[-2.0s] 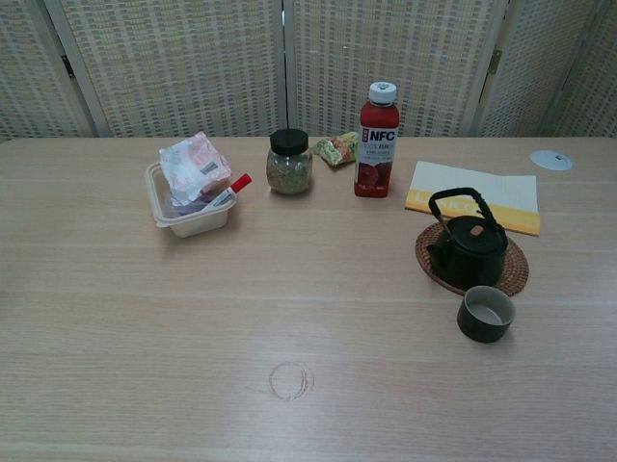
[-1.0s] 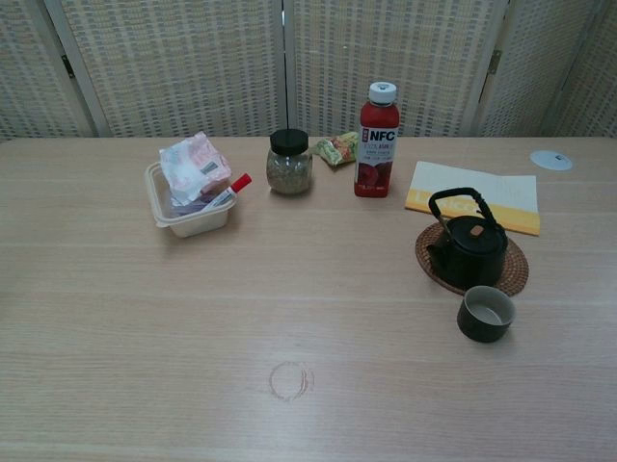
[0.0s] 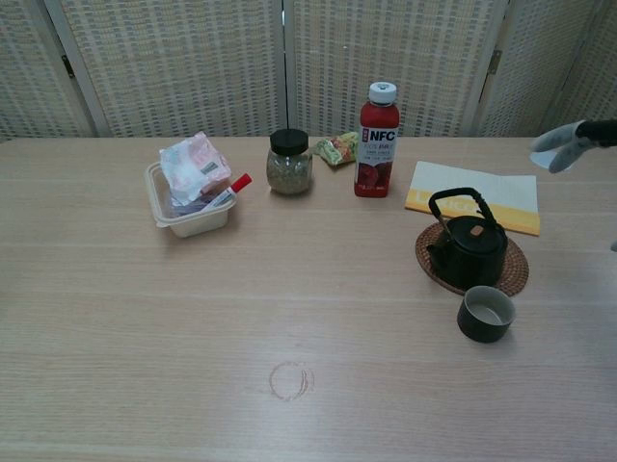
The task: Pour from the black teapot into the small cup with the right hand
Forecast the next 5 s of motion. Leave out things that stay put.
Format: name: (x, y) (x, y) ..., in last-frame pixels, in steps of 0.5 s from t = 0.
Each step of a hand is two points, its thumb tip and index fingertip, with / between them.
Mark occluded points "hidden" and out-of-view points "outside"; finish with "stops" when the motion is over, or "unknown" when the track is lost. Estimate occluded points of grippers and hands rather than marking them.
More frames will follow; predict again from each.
five-fingered robot hand: (612, 247)/(532, 147) (516, 236)/(450, 154) (458, 232)/(408, 162) (451, 238)/(404, 171) (449, 237)/(404, 171) (465, 233)/(413, 164) (506, 241)/(439, 169) (535, 265)/(466, 199) (543, 286)/(488, 237) (540, 296)/(489, 252) (538, 302)/(490, 260)

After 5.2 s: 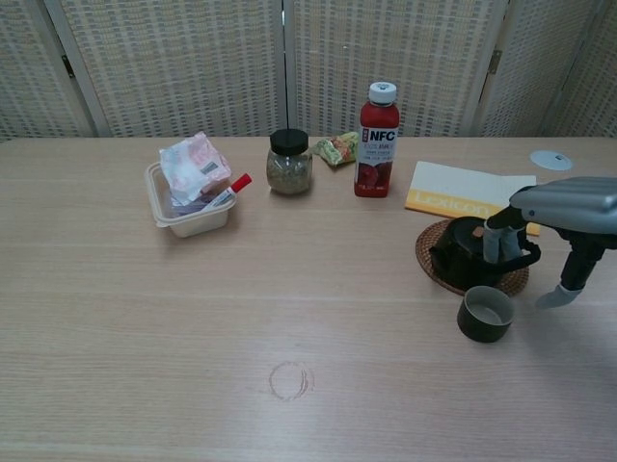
black teapot: (476, 254) (484, 258) (491, 260) (496, 262) (492, 260) (490, 258) (491, 248) (492, 236) (503, 217) (512, 223) (530, 242)
small dark cup: (486, 314) (486, 314) (486, 314) (486, 314) (486, 314) (486, 314) (485, 322) (484, 332) stops
five-fingered robot hand: (538, 304)/(492, 263) (550, 319)/(508, 277) (560, 328)/(528, 291) (553, 323)/(544, 294) (534, 302)/(543, 274) (501, 281)/(532, 246) (487, 248)/(526, 222) (478, 211)/(522, 199) (483, 205)/(525, 192) (495, 213)/(540, 198) (513, 237)/(559, 220)

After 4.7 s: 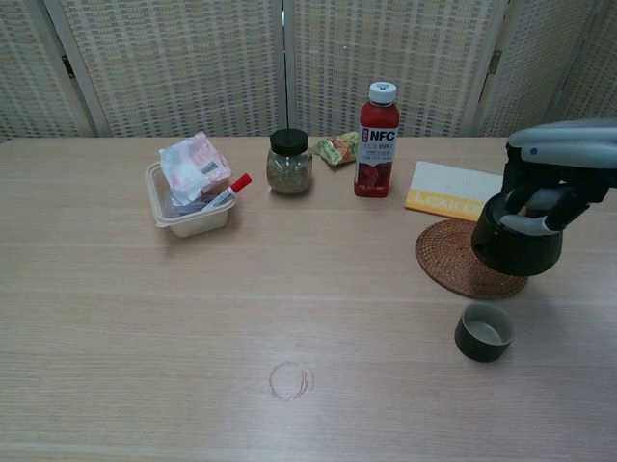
black teapot: (518, 229) (538, 250) (539, 263) (529, 260) (523, 252) (527, 248) (529, 246) (528, 247) (528, 248) (523, 249) (523, 256)
five-fingered robot hand: (502, 220)/(550, 204) (521, 249)/(566, 230) (521, 270)/(563, 250) (511, 275)/(551, 254) (506, 271)/(545, 250) (512, 267)/(550, 247) (515, 267)/(553, 248) (516, 269)/(553, 251) (515, 270)/(552, 254) (511, 272)/(548, 253) (509, 269)/(548, 249)

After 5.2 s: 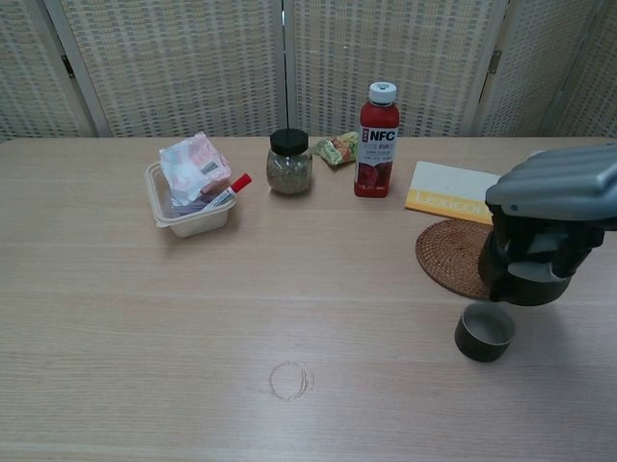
black teapot: (524, 260) (527, 223) (508, 224) (488, 229) (485, 231) (490, 237) stops
five-fingered robot hand: (509, 268)/(550, 246) (511, 212)/(553, 193) (502, 206)/(537, 182) (491, 216)/(520, 184) (490, 221)/(516, 187) (496, 227)/(518, 193) (501, 231)/(517, 193) (500, 237)/(508, 211) (497, 227)/(465, 195) (517, 202)/(464, 135) (615, 162)/(576, 92)

